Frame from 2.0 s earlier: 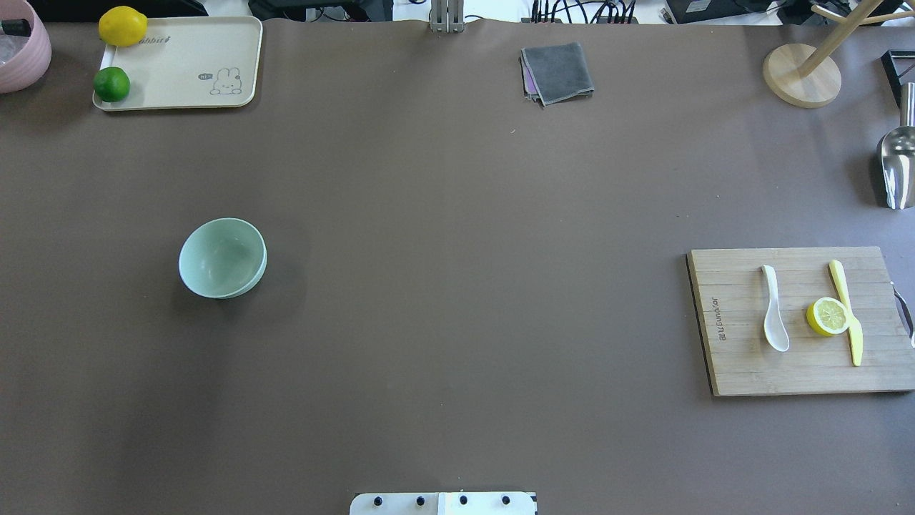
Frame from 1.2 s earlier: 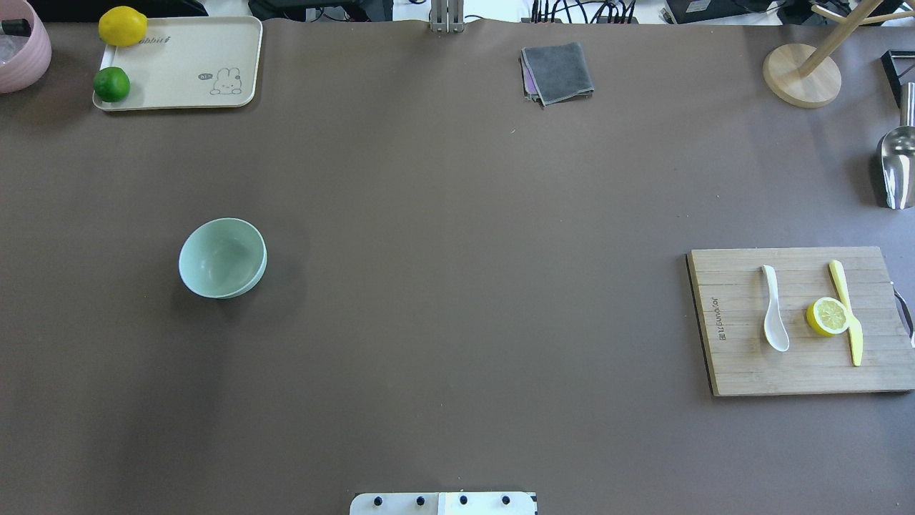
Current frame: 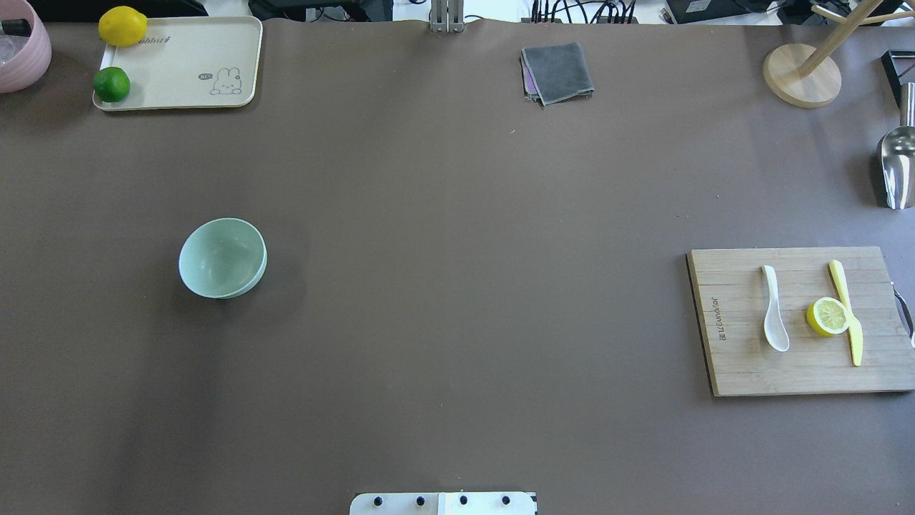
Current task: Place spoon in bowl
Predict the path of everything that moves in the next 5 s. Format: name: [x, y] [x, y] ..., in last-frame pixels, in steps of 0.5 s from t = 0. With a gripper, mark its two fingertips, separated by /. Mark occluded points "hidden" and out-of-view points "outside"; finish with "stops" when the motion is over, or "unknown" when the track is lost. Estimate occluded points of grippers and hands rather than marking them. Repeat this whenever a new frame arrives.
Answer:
light green bowl: [223, 259] [223, 259] [223, 259] [223, 259] [223, 259] [223, 266] [237, 265] [296, 253] [403, 291] [444, 297] [454, 298]
robot's left gripper: outside outside outside [33, 246]/[83, 250] [145, 261]/[189, 267] [175, 268]/[204, 272] [197, 268]/[199, 268] [257, 254]/[259, 254] [363, 294]/[365, 294] [406, 298]/[409, 298] [413, 297]/[415, 297]
robot's right gripper: outside outside outside outside outside outside outside [890, 256]/outside [813, 279]/[865, 287] [771, 277]/[820, 285] [756, 278]/[801, 285]

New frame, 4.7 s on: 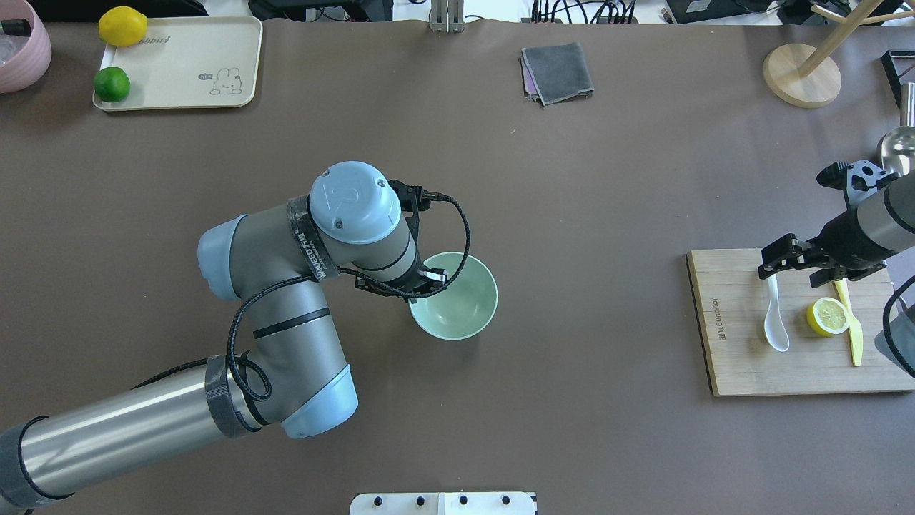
white ceramic spoon: [773, 312] [773, 312] [774, 312] [775, 313] [747, 300] [668, 283] [556, 281] [464, 282] [459, 290] stops
robot's left gripper: [411, 297]/[413, 297] [413, 297]/[416, 297] [414, 302]/[416, 302] [405, 302]/[428, 303] [381, 291]/[426, 293] [243, 243]/[301, 255] [111, 210]/[167, 225] [61, 202]/[116, 218] [59, 202]/[114, 218] [56, 198]/[111, 213] outside/[42, 186]
robot's right gripper: [760, 275]/[808, 282] [754, 284]/[797, 291] [752, 292]/[788, 297] [764, 296]/[773, 297] [753, 289]/[763, 290] [652, 254]/[661, 257] [531, 252]/[540, 256] [468, 258]/[477, 263] [463, 267]/[473, 272] [457, 253]/[498, 274] [591, 217]/[646, 240]

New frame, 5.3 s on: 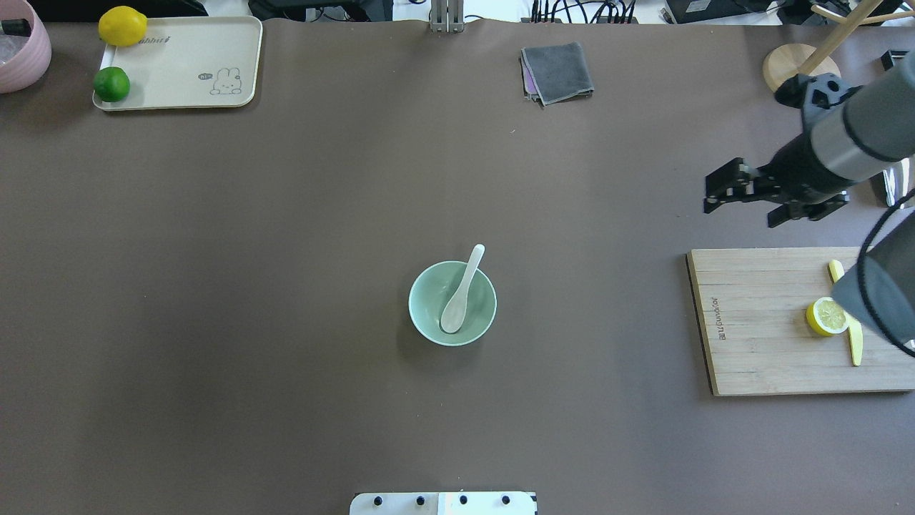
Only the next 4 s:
robot's right gripper: [702, 210]/[761, 223] [864, 227]/outside outside outside outside outside outside outside outside

